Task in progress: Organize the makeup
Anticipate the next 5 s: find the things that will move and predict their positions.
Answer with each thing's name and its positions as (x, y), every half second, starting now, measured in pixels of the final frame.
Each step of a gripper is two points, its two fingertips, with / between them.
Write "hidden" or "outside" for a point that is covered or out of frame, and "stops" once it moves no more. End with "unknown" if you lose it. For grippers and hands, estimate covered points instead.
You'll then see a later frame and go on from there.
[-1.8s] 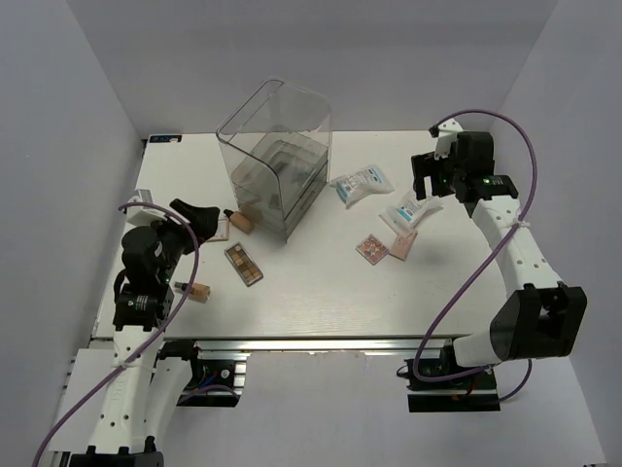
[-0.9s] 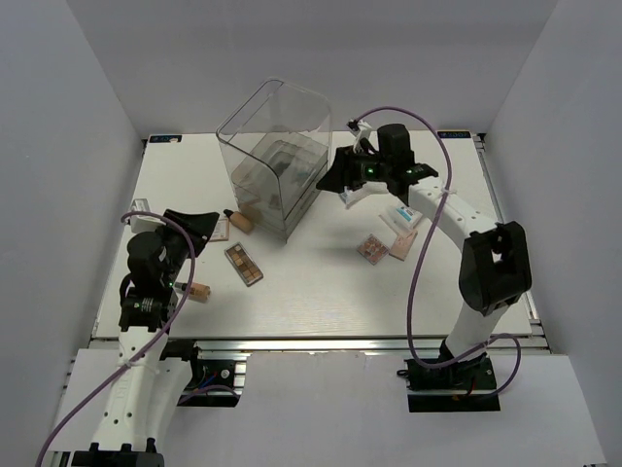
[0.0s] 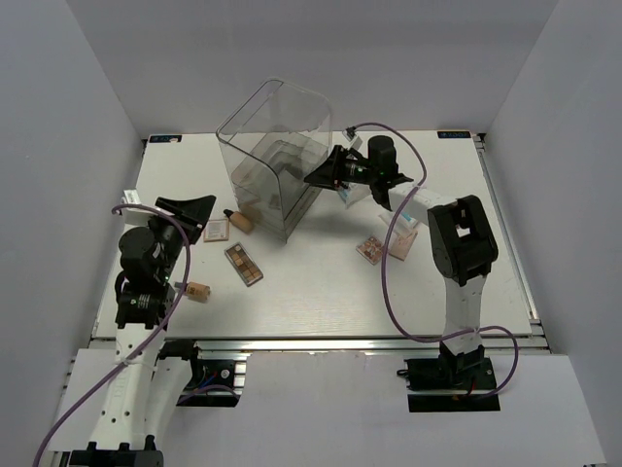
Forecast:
robot's left gripper: (207, 205)/(213, 196) (208, 197)/(214, 188) (222, 188)/(228, 181) (249, 195)/(258, 189) (270, 198)/(281, 194) (288, 191)/(302, 189) (296, 177)/(308, 175) (306, 174)/(308, 174) (305, 165)/(306, 165) (304, 150)/(304, 150) (302, 149)/(302, 149)
robot's right gripper: (305, 179)/(310, 182) (305, 178)/(308, 182) (305, 179)/(306, 179) (313, 174)/(313, 175) (324, 159)/(325, 159) (327, 155)/(327, 156) (327, 153)/(328, 154) (328, 151)/(329, 151) (337, 156)/(343, 160) (360, 191)/(383, 192) (359, 181)/(379, 191)

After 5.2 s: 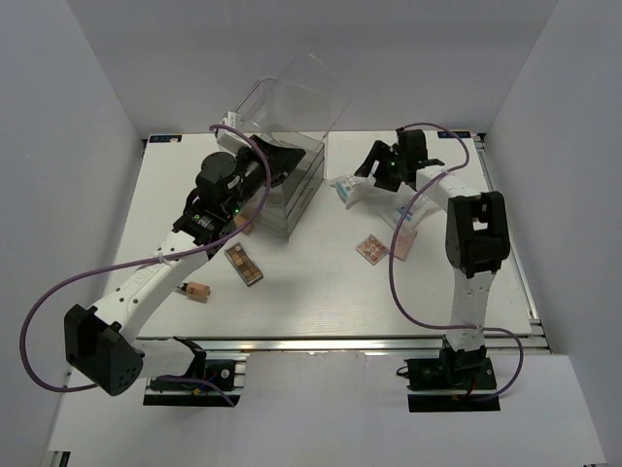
white and blue packet: (362, 185) (360, 185) (360, 188) (340, 159) (301, 163) (276, 181) (272, 186) stops
white and blue packet: (410, 209) (410, 209) (410, 209) (410, 209) (410, 209) (410, 209) (410, 209) (410, 209) (410, 209) (406, 205) (395, 192)
robot's left gripper: (301, 150)/(301, 150) (301, 151)/(301, 151) (299, 150)/(299, 150) (299, 150)/(299, 150) (295, 145)/(295, 145) (293, 143)/(293, 143) stops
robot's right gripper: (356, 174)/(375, 184) (354, 184)/(364, 190) (361, 190)/(361, 190) (347, 165)/(347, 165) (294, 175)/(294, 175) (275, 176)/(279, 171) (290, 187)/(305, 166) (384, 204)/(391, 181) (426, 226)/(425, 203) (412, 224)/(408, 207) (409, 209)/(409, 207)

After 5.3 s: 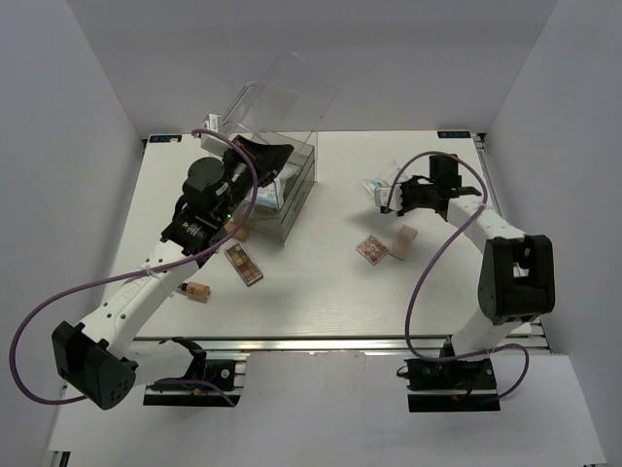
clear acrylic makeup organizer: (270, 151) (270, 151) (270, 151) (269, 151) (266, 155) (261, 162) (259, 164) (259, 164) (259, 164) stops
white and blue packet: (389, 185) (314, 165) (282, 156) (273, 163) (272, 163) (270, 161) (269, 161) (268, 161) (267, 161) stops
robot's left gripper: (288, 145)/(288, 145) (288, 145)/(288, 145) (288, 144)/(288, 144) (287, 144)/(287, 144) (285, 159)/(287, 158) (272, 197)/(289, 184) (260, 232)/(278, 220) (249, 231)/(267, 217) (249, 230)/(268, 216) (251, 226)/(270, 212) (246, 224)/(265, 209)
robot's right gripper: (385, 194)/(385, 191) (312, 172)/(313, 170) (277, 162)/(280, 143) (296, 176)/(297, 169) (327, 200)/(327, 200) (332, 208)/(333, 206) (310, 204)/(317, 194) (299, 199)/(306, 199) (297, 195)/(302, 198) (294, 189)/(296, 190) (300, 195)/(300, 195)

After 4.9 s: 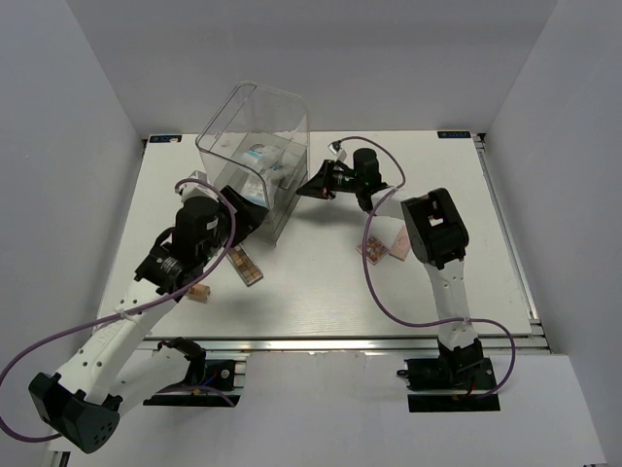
robot's left gripper: (247, 223)/(266, 209) (245, 232)/(264, 217) (245, 230)/(263, 215) (246, 231)/(264, 216) (245, 227)/(262, 212) (241, 233)/(258, 218) (234, 259)/(252, 242) (234, 275)/(257, 261) (236, 279)/(261, 269) (240, 271)/(260, 262) (238, 282)/(251, 276)
robot's right gripper: (298, 191)/(298, 191) (302, 193)/(306, 197) (290, 185)/(293, 189) (286, 185)/(288, 188) (283, 188)/(283, 189) (298, 193)/(298, 193) (312, 198)/(313, 199) (318, 199)/(321, 202) (338, 201)/(342, 200) (340, 207)/(344, 206) (339, 200)/(345, 195)

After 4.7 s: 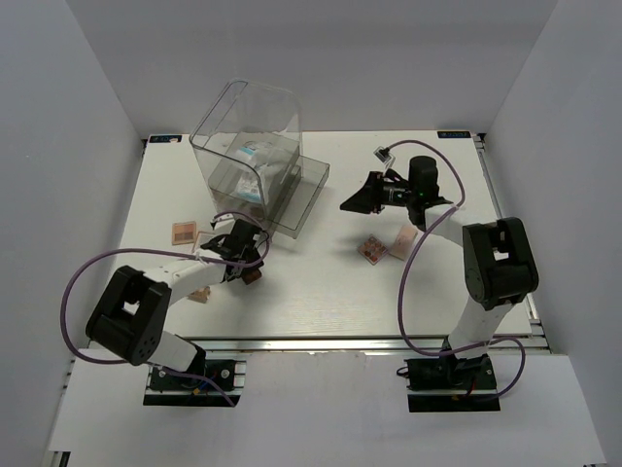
long brown eyeshadow palette: (245, 263) (247, 268) (248, 270) (248, 270) (247, 271) (253, 274) (284, 256) (320, 191) (311, 187) (303, 189) (303, 189)
robot's left gripper: (239, 272)/(255, 264) (244, 283)/(244, 283) (233, 285)/(256, 273) (237, 280)/(262, 271) (242, 275)/(257, 270) (238, 288)/(255, 281) (271, 279)/(288, 280) (310, 188)/(329, 195) (292, 169)/(309, 176) (288, 168)/(310, 177) (288, 184)/(300, 186)
robot's right gripper: (340, 206)/(344, 205) (340, 199)/(345, 191) (341, 199)/(349, 189) (342, 202)/(353, 193) (343, 203)/(353, 193) (343, 205)/(352, 195) (343, 206)/(353, 194) (359, 200)/(372, 186) (363, 208)/(376, 195) (367, 213)/(381, 196) (356, 235)/(369, 212)

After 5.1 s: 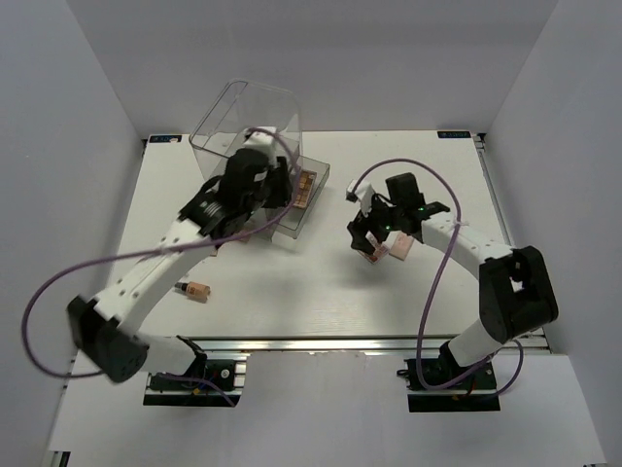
square pink eyeshadow palette: (372, 249) (372, 249) (372, 249) (358, 224) (318, 181) (309, 180) stops
pale square compact: (207, 243) hidden hidden hidden hidden hidden (207, 243) (207, 243) (208, 244) (206, 247) (203, 257)
robot's left gripper: (275, 186)/(292, 187) (233, 237)/(260, 229) (223, 241)/(250, 229) (219, 244)/(244, 229) (216, 246)/(240, 229) (218, 245)/(241, 227) (190, 250)/(206, 232) (191, 252)/(205, 229) (193, 256)/(208, 233) (190, 257)/(206, 236) (189, 266)/(204, 246)
robot's right gripper: (352, 246)/(365, 223) (360, 252)/(378, 235) (363, 255)/(379, 241) (356, 243)/(368, 229) (305, 173)/(316, 157) (297, 183)/(311, 163) (335, 169)/(344, 156) (358, 212)/(375, 195) (364, 213)/(383, 198) stops

